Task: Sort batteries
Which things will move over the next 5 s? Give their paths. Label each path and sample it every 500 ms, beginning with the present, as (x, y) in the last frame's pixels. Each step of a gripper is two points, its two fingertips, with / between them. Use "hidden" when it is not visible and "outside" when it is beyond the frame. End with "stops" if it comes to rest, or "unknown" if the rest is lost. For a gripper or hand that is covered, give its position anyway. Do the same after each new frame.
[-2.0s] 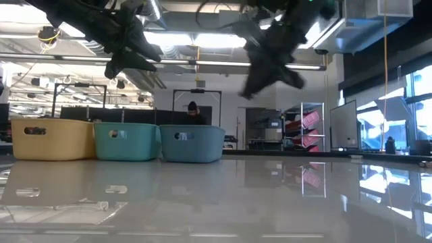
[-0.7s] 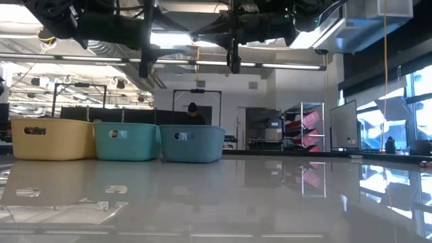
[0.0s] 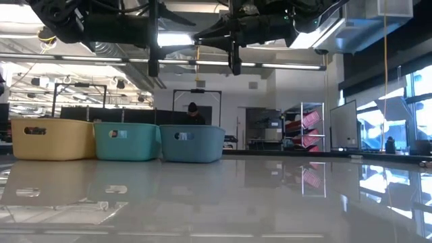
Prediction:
small battery: (192, 39) (193, 41) (193, 41) (192, 40) (193, 42) (193, 42) (194, 43) (194, 44) (157, 60) (94, 101) hidden
robot's left gripper: (195, 45)/(196, 27) (195, 47)/(196, 30) (194, 48)/(196, 30) (197, 51)/(198, 34) (197, 47)/(198, 33) (198, 44)/(198, 38) (198, 46)/(198, 43) (197, 47)/(198, 44) (162, 66)/(163, 63) (84, 111)/(86, 110) (86, 119)/(93, 115)
robot's right gripper: (196, 39)/(197, 41) (196, 41)/(197, 43) (196, 41)/(197, 42) (195, 40)/(195, 42) (195, 42)/(196, 43) (196, 43)/(196, 45) (196, 44)/(197, 46) (196, 38)/(198, 51) (214, 48)/(218, 65) (215, 53)/(220, 69) (216, 56)/(221, 71)

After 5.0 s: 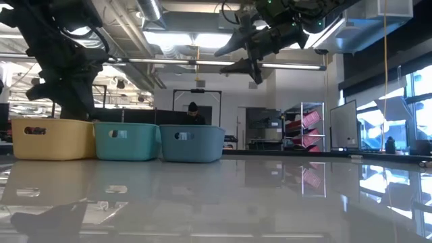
robot's left gripper: (86, 119)/(93, 115) (120, 91)/(127, 82) (150, 62)/(155, 51) (150, 62)/(155, 50) (150, 62)/(155, 50) (149, 64)/(154, 53) (149, 64)/(154, 54) (151, 68)/(155, 59) (162, 68)/(165, 57) (164, 71)/(168, 59) (163, 73)/(167, 61)
robot's right gripper: (216, 56)/(221, 71) (225, 63)/(230, 79) (272, 93)/(281, 100) (326, 133)/(335, 131) (339, 148)/(347, 147) (328, 140)/(337, 140) (339, 110)/(348, 112) outside outside outside outside

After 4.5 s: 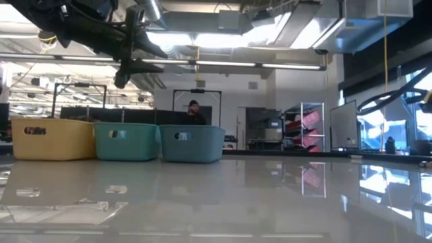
small battery: hidden hidden hidden (294, 71) (225, 25) (199, 11) (188, 22) (186, 26) (188, 28) (166, 45) (112, 85)
robot's left gripper: (164, 71)/(168, 59) (163, 73)/(167, 61) (163, 72)/(167, 61) (164, 66)/(166, 53) (177, 26)/(174, 9) (193, 31)/(191, 15) (193, 30)/(191, 13) (193, 31)/(191, 16) (192, 31)/(192, 29) (190, 36)/(190, 34) (119, 84)/(120, 82)
robot's right gripper: outside outside outside (291, 72)/(292, 73) (217, 18)/(217, 20) (200, 13)/(201, 15) (190, 20)/(190, 22) (187, 24)/(187, 26) (186, 25)/(187, 27) (195, 16)/(196, 35) (223, 39)/(230, 56)

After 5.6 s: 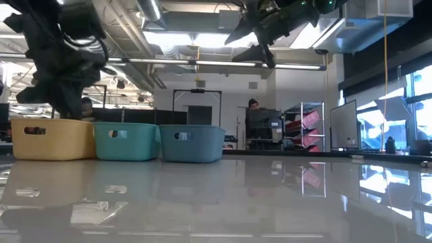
robot's left gripper: (76, 122)/(78, 121) (70, 143)/(74, 142) (72, 137)/(83, 132) (124, 84)/(130, 77) (142, 66)/(146, 59) (157, 55)/(160, 46) (167, 60)/(170, 50) (172, 54)/(175, 43) stops
robot's right gripper: (225, 45)/(232, 61) (226, 47)/(233, 63) (226, 48)/(234, 64) (228, 47)/(236, 65) (362, 80)/(367, 91) outside outside outside outside outside outside

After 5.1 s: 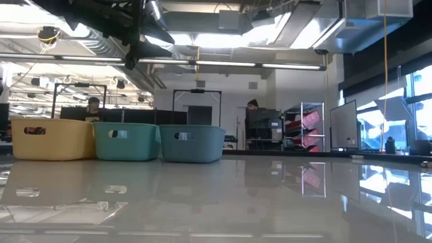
small battery: hidden hidden hidden hidden hidden hidden hidden hidden (278, 53) (200, 16) (198, 16)
robot's left gripper: (171, 55)/(175, 45) (171, 56)/(175, 45) (171, 56)/(175, 45) (171, 56)/(175, 45) (171, 56)/(175, 45) (171, 56)/(175, 45) (171, 56)/(175, 45) (171, 56)/(175, 45) (170, 38)/(167, 23) (173, 24)/(169, 9) (200, 25)/(197, 10)
robot's right gripper: outside outside outside outside outside outside outside outside (284, 58)/(285, 59) (202, 20)/(202, 22) (200, 23)/(200, 25)

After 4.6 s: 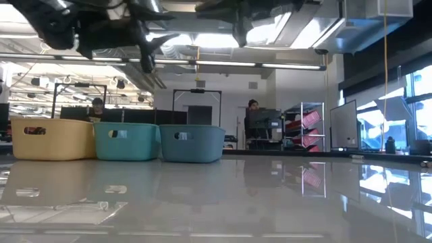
small battery: (196, 11) (199, 17) (202, 23) (205, 24) (195, 41) (149, 103) hidden hidden hidden hidden hidden
robot's left gripper: (179, 34)/(176, 19) (205, 24)/(201, 9) (213, 22)/(211, 16) (213, 19)/(213, 17) (206, 38)/(206, 36) (145, 113)/(146, 112) (141, 129)/(143, 128) (152, 121)/(158, 115) (169, 96)/(171, 90) (170, 92)/(170, 85) (177, 82)/(178, 73)
robot's right gripper: (199, 14)/(199, 16) (200, 23)/(200, 25) (200, 27)/(201, 29) (200, 26)/(201, 30) (219, 33)/(222, 51) (233, 53)/(239, 66) (231, 50)/(236, 63) (233, 50)/(239, 65) (288, 57)/(298, 76) outside outside

